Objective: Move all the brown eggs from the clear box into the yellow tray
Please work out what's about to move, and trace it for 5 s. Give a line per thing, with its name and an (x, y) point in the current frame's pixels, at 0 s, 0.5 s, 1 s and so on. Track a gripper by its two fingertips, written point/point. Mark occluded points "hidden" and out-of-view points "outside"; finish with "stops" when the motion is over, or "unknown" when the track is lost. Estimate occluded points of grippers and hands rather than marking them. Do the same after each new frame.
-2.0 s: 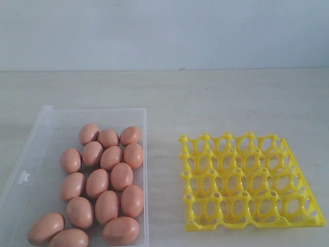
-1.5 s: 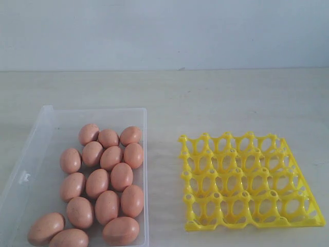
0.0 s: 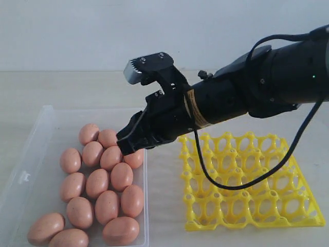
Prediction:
clear plastic box: (80, 178) (80, 178) (80, 178) (80, 178) (90, 176) (96, 174) (98, 173) (98, 173) (99, 173) (102, 171) (103, 170)
brown egg: (134, 155) (134, 155) (134, 155) (134, 155) (131, 155) (132, 147) (135, 141) (136, 139) (136, 139) (139, 138) (126, 124)
brown egg: (107, 207) (107, 207) (107, 207) (107, 207) (115, 206) (123, 204) (126, 204) (126, 203) (127, 203) (131, 198) (133, 193)
brown egg: (80, 213) (80, 213) (80, 213) (80, 213) (86, 211) (97, 207) (101, 205) (101, 205) (102, 205) (105, 200) (108, 196)
brown egg: (89, 134) (89, 134) (89, 134) (89, 134) (93, 131) (96, 127) (97, 125) (96, 125) (97, 125) (101, 124) (88, 121)
brown egg: (108, 139) (108, 139) (108, 139) (108, 139) (112, 142) (112, 139) (112, 138) (113, 138) (114, 137) (114, 133) (105, 128)
brown egg: (71, 161) (71, 161) (71, 161) (71, 161) (64, 165) (74, 168) (81, 170) (83, 171) (83, 170) (89, 165) (90, 164)
brown egg: (93, 153) (93, 153) (93, 153) (93, 153) (90, 149) (90, 144) (92, 142) (93, 142) (95, 141) (93, 140) (90, 139)
brown egg: (112, 158) (112, 158) (112, 158) (112, 158) (107, 160) (108, 158) (110, 157) (110, 158) (111, 158) (116, 156) (122, 146)
brown egg: (72, 187) (72, 187) (72, 187) (72, 187) (77, 184) (90, 182) (98, 181) (99, 182) (100, 181) (104, 177) (105, 174)
brown egg: (98, 183) (98, 183) (98, 183) (98, 183) (101, 184) (116, 178) (126, 172) (129, 170) (130, 170) (134, 171) (133, 166)
brown egg: (122, 177) (122, 177) (122, 177) (122, 177) (125, 177) (136, 168) (142, 158) (142, 154) (143, 155) (147, 155) (146, 152)
brown egg: (132, 201) (132, 201) (132, 201) (132, 201) (141, 200) (148, 198) (151, 198) (151, 198) (152, 197) (155, 193) (157, 187)
brown egg: (46, 228) (46, 228) (46, 228) (46, 228) (55, 226) (65, 223) (68, 222) (68, 222) (69, 222) (74, 216) (78, 213)
brown egg: (69, 240) (69, 240) (69, 240) (69, 240) (79, 238) (88, 235) (90, 234) (90, 234) (91, 233) (95, 228) (100, 223)
brown egg: (121, 231) (121, 231) (121, 231) (121, 231) (130, 230) (138, 230) (140, 230) (140, 228) (140, 226) (143, 222) (149, 217)
robot's right gripper: (116, 140)/(124, 136) (211, 49)/(211, 49) (130, 119)/(135, 117) (120, 155)/(140, 149) (121, 157)/(140, 151) (126, 154)/(144, 147) (119, 147)/(140, 131) (119, 145)/(138, 127) (121, 145)/(140, 127) (122, 146)/(138, 131) (116, 127)/(129, 117)

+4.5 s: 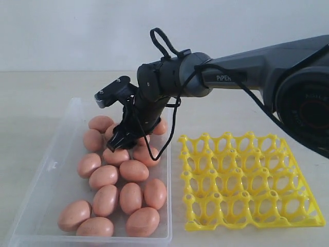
brown egg: (139, 138) (126, 124) (144, 118) (177, 116) (210, 113) (202, 131) (192, 131) (191, 135) (189, 139) (191, 142) (194, 143)
brown egg: (131, 198) (133, 193) (134, 190) (135, 189) stops
brown egg: (105, 200) (108, 196) (109, 194) (110, 192) stops
brown egg: (101, 124) (88, 121) (88, 122) (94, 125) (100, 128) (101, 131) (104, 130) (108, 128) stops
brown egg: (114, 133) (105, 128) (106, 128) (112, 131) (118, 134) (123, 135) stops
brown egg: (157, 126) (153, 122) (151, 120) stops
brown egg: (93, 140) (90, 139) (88, 140) (87, 141) (86, 142) stops
brown egg: (116, 156) (122, 146) (126, 142) (129, 143) (132, 144) (134, 146) stops
brown egg: (104, 177) (105, 174) (106, 172) (107, 171) stops
brown egg: (134, 171) (133, 166) (134, 164) (135, 164) stops
brown egg: (147, 155) (146, 152) (148, 150) (150, 149) (153, 148) (155, 149) stops
brown egg: (155, 193) (157, 187) (157, 184) (158, 182) stops
brown egg: (74, 216) (78, 213) (79, 211) (80, 210) stops
brown egg: (95, 228) (100, 223) (102, 220) (103, 218) stops
brown egg: (143, 222) (149, 217) (151, 213) (151, 210) (150, 207) stops
robot's right gripper: (122, 146)/(138, 131) (116, 127)/(129, 117) (100, 104)/(117, 96) (137, 105)/(156, 99) (191, 115)/(204, 105) (190, 140)/(199, 129) (176, 129)/(186, 116) (177, 136)/(186, 123) (174, 144)/(181, 129) (177, 149)/(183, 134) (177, 147)/(189, 128)

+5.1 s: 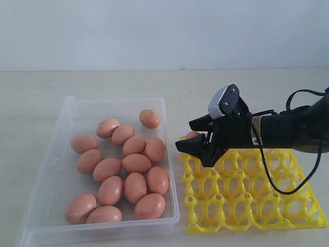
brown egg: (135, 187) (135, 187) (135, 187) (135, 187) (135, 187) (134, 189) hidden (126, 116) (200, 108) (218, 119) (221, 129)
brown egg: (111, 191) (111, 191) (111, 191) (111, 191) (108, 191) (103, 192) (100, 188) (104, 180) (118, 177) (133, 170) (142, 166)
brown egg: (108, 128) (108, 128) (108, 128) (108, 128) (108, 128) (108, 128) (102, 124) (103, 125) (106, 126) stops
brown egg: (90, 161) (90, 161) (90, 161) (90, 161) (89, 161) (88, 159) (76, 154) (74, 155) (73, 159) (76, 157) (84, 151)
brown egg: (85, 144) (85, 144) (85, 144) (85, 144) (85, 144) (86, 142) (86, 137) (85, 139) (92, 145) (98, 146) (106, 147)
brown egg: (134, 146) (134, 146) (134, 146) hidden hidden hidden (136, 144) hidden (142, 128) stops
brown egg: (107, 169) (107, 169) (107, 169) hidden hidden (105, 167) (93, 164) (84, 170) (94, 174) (110, 169) (120, 165)
brown egg: (136, 164) (136, 164) (136, 164) (136, 164) hidden hidden hidden hidden (135, 144) stops
robot's right gripper: (177, 145)/(189, 126) (186, 104)/(188, 102) (125, 170)/(127, 162) (123, 168)/(147, 150) (117, 187)/(142, 171) (118, 196)/(142, 182) (102, 169)/(121, 155) (89, 131)/(110, 117) (201, 108)/(220, 106) (207, 119)/(223, 113) (209, 137)/(224, 129)

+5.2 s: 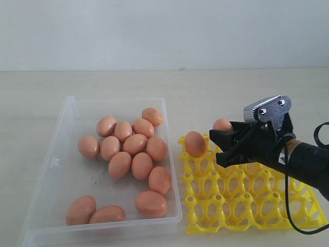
brown egg: (223, 131) (214, 134) (217, 138) (220, 140) (220, 140) (222, 141) (224, 142) stops
robot's right gripper: (211, 134)/(226, 127) (203, 138)/(217, 129) (206, 140)/(220, 130) (209, 145)/(223, 135) (208, 147)/(225, 135) (204, 94)/(219, 84) (136, 122)/(145, 117) (123, 120)/(123, 120) (139, 130)/(142, 128) (132, 166)/(152, 155) (130, 172)/(151, 163)

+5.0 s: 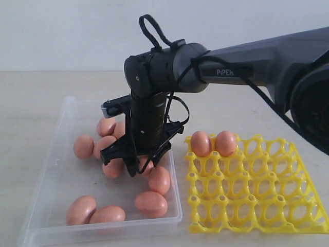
brown egg: (143, 164) (132, 150) (157, 117) (188, 124) (219, 131) (250, 138) (249, 139) (248, 140) (248, 140) (251, 142) (254, 144)
brown egg: (106, 126) (92, 125) (83, 122) (87, 124) (92, 126) (96, 128) stops
brown egg: (122, 131) (113, 122) (118, 121) (118, 120) (118, 118) stops
brown egg: (84, 147) (80, 145) (77, 146) (80, 146) (84, 146) (87, 146) stops
brown egg: (114, 166) (109, 165) (122, 153) (128, 154) (134, 154) (140, 154) (141, 159) (141, 165) stops
robot's right gripper: (130, 172)/(151, 163) (121, 159)/(139, 150) (140, 122)/(159, 114) (229, 124)/(244, 116) (244, 145)/(255, 139) (238, 143)/(248, 136) (237, 140)/(248, 133) (236, 146)/(248, 138) (237, 147)/(249, 139) (235, 149)/(251, 139) (243, 100)/(260, 92)

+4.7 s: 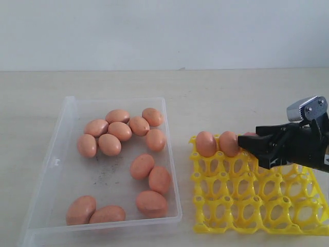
clear plastic box: (105, 169) (105, 169) (105, 169) (105, 169) (105, 169) (98, 158) (91, 148) (103, 157) (113, 165) stops
brown egg: (96, 128) (96, 128) (96, 128) (96, 128) (96, 128) (99, 119) (102, 110) (107, 116) (111, 122) stops
brown egg: (118, 117) (118, 117) (118, 117) (118, 117) (118, 117) (121, 111) (125, 105) hidden hidden hidden (134, 115)
brown egg: (153, 117) (153, 117) (153, 117) hidden hidden hidden hidden hidden (168, 119) (167, 117) hidden
brown egg: (87, 146) (87, 146) (87, 146) (87, 146) (87, 146) (86, 134) (86, 121) (93, 129) (99, 137) stops
brown egg: (109, 145) (109, 145) (109, 145) (109, 145) (109, 145) (107, 135) (105, 126) (113, 135) (120, 143) stops
brown egg: (142, 166) (142, 166) hidden hidden hidden hidden hidden hidden hidden (153, 156) (154, 156)
brown egg: (120, 131) (120, 131) (120, 131) (120, 131) (120, 131) (118, 124) (119, 117) hidden hidden hidden (132, 128)
brown egg: (155, 140) (155, 140) hidden hidden hidden hidden hidden hidden hidden (168, 142) (168, 140)
brown egg: (159, 180) (159, 180) (159, 180) (159, 180) (159, 180) (139, 182) (119, 181) (140, 189) (158, 195) stops
brown egg: (81, 210) (81, 210) (81, 210) (81, 210) (81, 210) (65, 192) (51, 174) (71, 180) (95, 184) (121, 177) (129, 179)
brown egg: (107, 216) (107, 216) (107, 216) (107, 216) (107, 216) (87, 202) (67, 187) (88, 200) (108, 211) (113, 207) (118, 205)
brown egg: (152, 204) (152, 204) (152, 204) (152, 204) (152, 204) (124, 199) (99, 195) (123, 205) (145, 214) stops
robot's right gripper: (239, 139)/(255, 130) (226, 93)/(240, 85) (172, 143)/(172, 143) (152, 159)/(152, 158) (154, 167)/(140, 144) (137, 175)/(121, 154) (117, 163)/(116, 148) (133, 170)/(139, 157) (157, 195)/(166, 182) (127, 168)/(154, 149) (140, 160)/(162, 142)

